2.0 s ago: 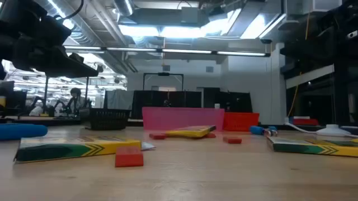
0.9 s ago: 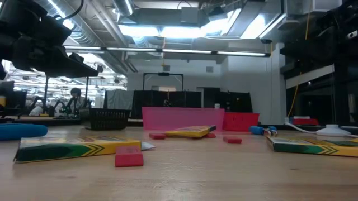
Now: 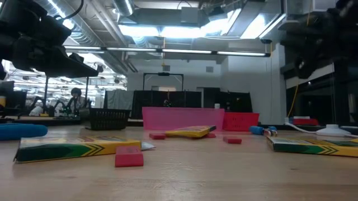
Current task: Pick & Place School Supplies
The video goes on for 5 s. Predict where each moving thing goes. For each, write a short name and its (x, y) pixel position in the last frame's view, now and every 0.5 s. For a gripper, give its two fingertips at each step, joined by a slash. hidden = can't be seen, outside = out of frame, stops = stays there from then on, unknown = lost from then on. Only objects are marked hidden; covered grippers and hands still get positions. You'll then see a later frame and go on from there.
robot's left gripper: (98, 74)/(94, 74) (98, 74)/(94, 74) (105, 29)/(103, 20) outside (124, 36)/(125, 32) (140, 52)/(146, 33) (158, 66)/(166, 51) (159, 39)/(165, 19) (149, 5)/outside (151, 6)/outside (152, 5)/outside
robot's right gripper: (284, 30)/(279, 41) (282, 20)/(278, 32) outside/(286, 8) (287, 3)/(281, 16) outside (284, 5)/(282, 19) (275, 42)/(280, 55) (227, 95)/(238, 109) (213, 118)/(225, 130) (212, 118)/(222, 130) (202, 122)/(213, 134)

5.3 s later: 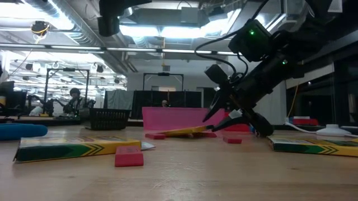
yellow crayon box: (185, 131) (177, 102) (169, 72) (221, 73) (243, 87) (245, 93) (243, 100) hidden hidden hidden hidden
pink eraser: (156, 136) (150, 136) (144, 137) stops
robot's left gripper: (151, 0)/outside outside outside (151, 4)/outside (153, 5)/outside (153, 8)/outside (153, 8)/outside (153, 8)/outside (154, 10)/outside (133, 20)/(133, 0) outside
robot's right gripper: (204, 124)/(212, 133) (205, 125)/(206, 126) (193, 80)/(193, 80) (246, 62)/(246, 63) (261, 79)/(261, 79) (254, 75)/(255, 75) (248, 88)/(248, 88) (240, 98)/(242, 99) (239, 79)/(247, 83) (286, 29)/(290, 44) (327, 70)/(341, 85)

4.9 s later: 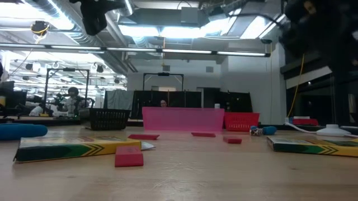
yellow and green crayon box: (318, 146) (318, 146) (316, 146) (313, 146) (299, 140) (238, 108) (211, 88) (247, 82) (247, 91) (247, 99) (244, 106)
robot's left gripper: (123, 4)/outside outside outside outside outside outside outside outside outside outside outside
robot's right gripper: (327, 64)/(340, 77) outside outside outside (338, 145)/(340, 147) (247, 86)/(247, 86) (223, 76)/(223, 76) (257, 73)/(257, 73) (258, 82)/(258, 82) (254, 90)/(254, 90) (247, 94)/(249, 93)

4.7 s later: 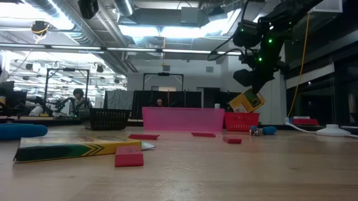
yellow and green crayon box: (247, 102) (243, 109) (243, 109) (242, 111) (243, 110) (243, 109) (243, 109) (243, 108) (243, 105) (242, 102) (243, 107)
robot's right gripper: (255, 94)/(255, 94) (242, 94)/(247, 93) (233, 89)/(242, 90) (246, 90)/(251, 89) (232, 93)/(237, 94) (235, 78)/(240, 77) (241, 97)/(247, 95) (245, 104)/(247, 102) (246, 82)/(246, 82) (248, 93)/(248, 93) (244, 91)/(249, 87)

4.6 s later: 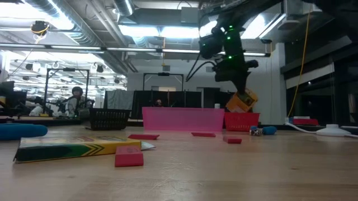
yellow and green crayon box: (242, 102) (243, 108) (244, 115) (244, 118) (244, 118) (244, 118) (243, 118) (242, 118) (242, 118) (242, 118) hidden
robot's left gripper: outside outside outside outside outside outside outside outside (30, 36)/(24, 11) outside outside
robot's right gripper: (243, 95)/(243, 94) (242, 88)/(248, 84) (241, 84)/(247, 82) (254, 105)/(259, 103) (256, 103)/(257, 101) (265, 110)/(262, 107) (263, 113)/(260, 109) (238, 79)/(238, 81) outside (181, 9)/(187, 27) (166, 86)/(176, 104)

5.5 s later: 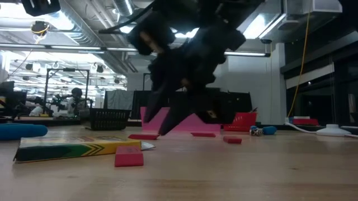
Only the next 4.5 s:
yellow and green crayon box: (79, 149) (79, 149) (78, 146) (74, 138) (70, 131) (123, 96) (184, 61) (221, 81) (231, 105) (237, 109)
robot's right gripper: (145, 118)/(159, 131) (133, 131)/(148, 142) (128, 130)/(143, 141) (125, 138)/(136, 147) (121, 136)/(122, 136) (140, 64)/(141, 64) (204, 48)/(204, 48) (230, 71)/(230, 71) (239, 98)/(239, 98) (241, 94)/(243, 94)

